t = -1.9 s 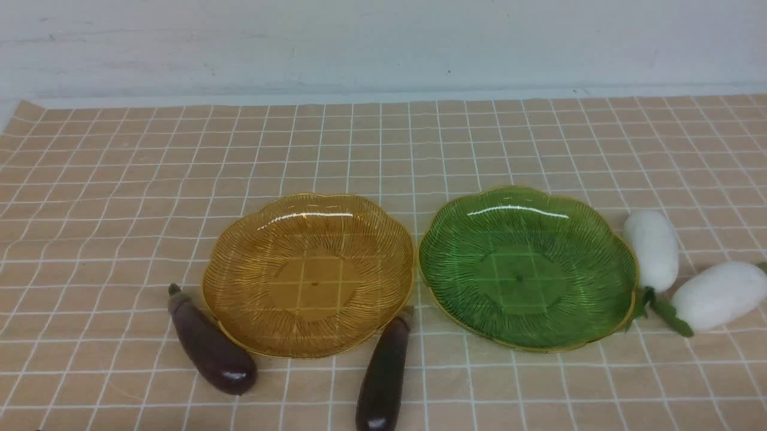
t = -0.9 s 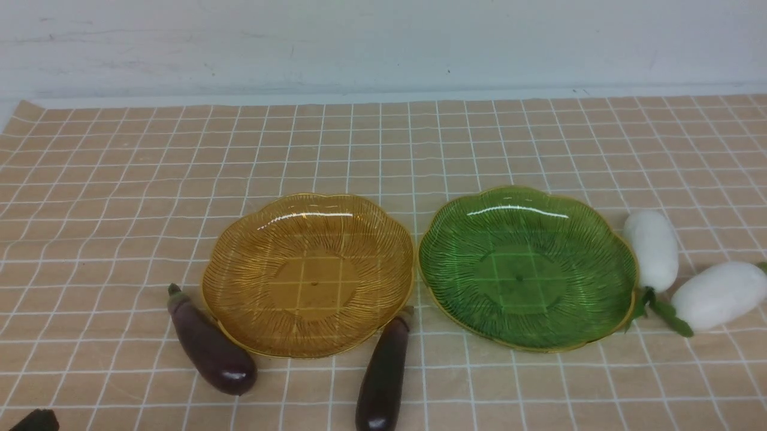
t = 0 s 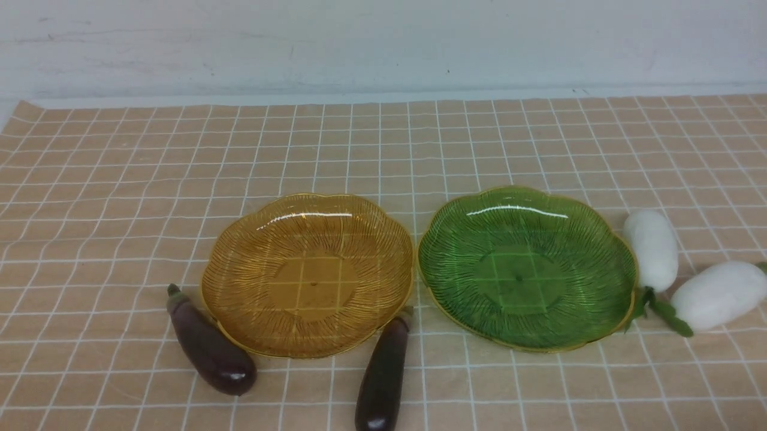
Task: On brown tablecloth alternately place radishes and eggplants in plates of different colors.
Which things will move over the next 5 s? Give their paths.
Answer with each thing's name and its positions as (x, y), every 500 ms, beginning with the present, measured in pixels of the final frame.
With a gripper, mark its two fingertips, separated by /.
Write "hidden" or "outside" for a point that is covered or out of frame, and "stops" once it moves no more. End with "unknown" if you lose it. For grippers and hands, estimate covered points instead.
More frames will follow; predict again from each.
plump purple eggplant: (212, 344) (212, 344) (212, 344) (212, 344) (204, 344) (164, 344) (259, 300) (331, 273) hidden hidden (302, 275)
robot's left gripper: (56, 338)/(56, 338) (137, 350)/(137, 350) (137, 295)/(137, 294) (151, 298)/(172, 291) (161, 316)/(201, 299) (162, 262)/(174, 258) (285, 190)/(300, 188) (276, 213)/(316, 209) (361, 417)/(363, 418) (359, 400)/(404, 416) (364, 424)/outside

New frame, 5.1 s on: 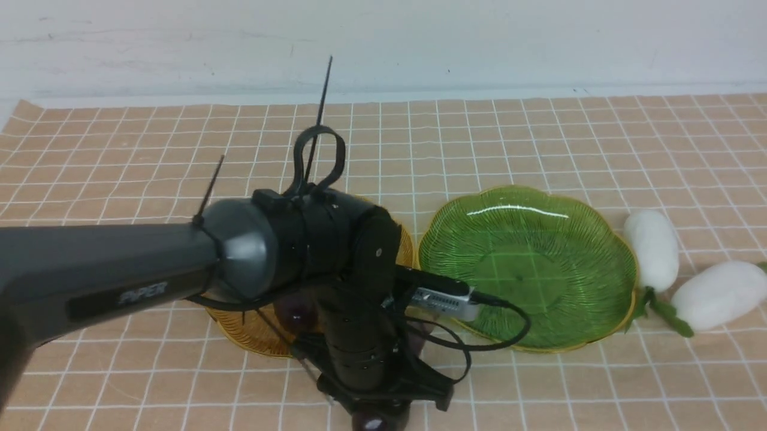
plump purple eggplant: (302, 275) (321, 278) (320, 279) (318, 280) (318, 280) (320, 280) (325, 281) (323, 281) stops
slender dark eggplant: (392, 376) (315, 249) (299, 262) (283, 276) (272, 284) stops
plump white radish: (720, 296) (720, 296) (720, 296) (720, 296) (720, 295) (718, 293) (741, 219) (625, 181) (529, 259) stops
white radish with leaves: (651, 254) (664, 254) stops
robot's left gripper: (370, 426)/outside (311, 295)/(341, 294) (257, 287)/(290, 285) (249, 311)/(271, 313) (207, 260)/(208, 260) (203, 298)/(204, 298) (202, 302)/(203, 303) (204, 296)/(205, 297) (204, 298)/(205, 298) (197, 305)/(198, 305) (192, 319)/(193, 320)
robot's right gripper: outside outside outside outside (755, 245)/outside (713, 272)/outside (759, 264)/outside (586, 149)/(628, 169) (523, 204)/(576, 215) (661, 195)/(718, 208) (639, 235)/(681, 246)

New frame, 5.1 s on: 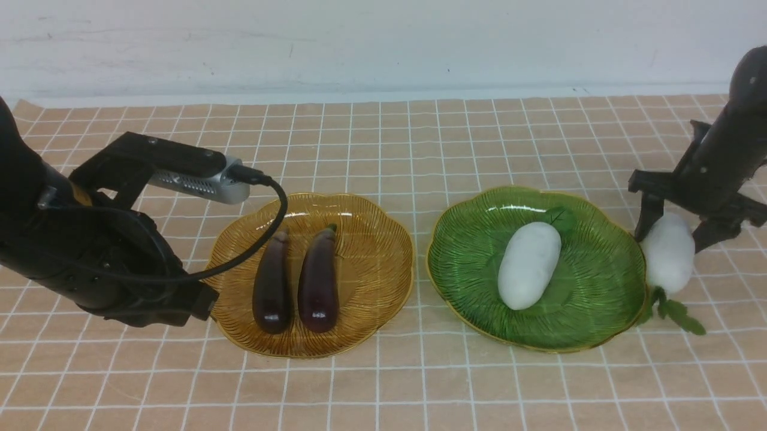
plump white radish: (529, 263) (529, 263) (519, 262) stops
white radish with leaves: (669, 256) (665, 123) (617, 186) (568, 248) (563, 262) stops
robot's left gripper: (192, 321)/(193, 321) (184, 340)/(185, 340) (190, 326)/(191, 326) (202, 326)/(203, 326) (197, 317)/(198, 317) (9, 298)/(11, 299) outside (1, 384)/(2, 384) outside stops
robot's right gripper: (650, 193)/(692, 204) (577, 225)/(619, 235) (596, 163)/(653, 173) outside outside outside outside outside outside outside outside

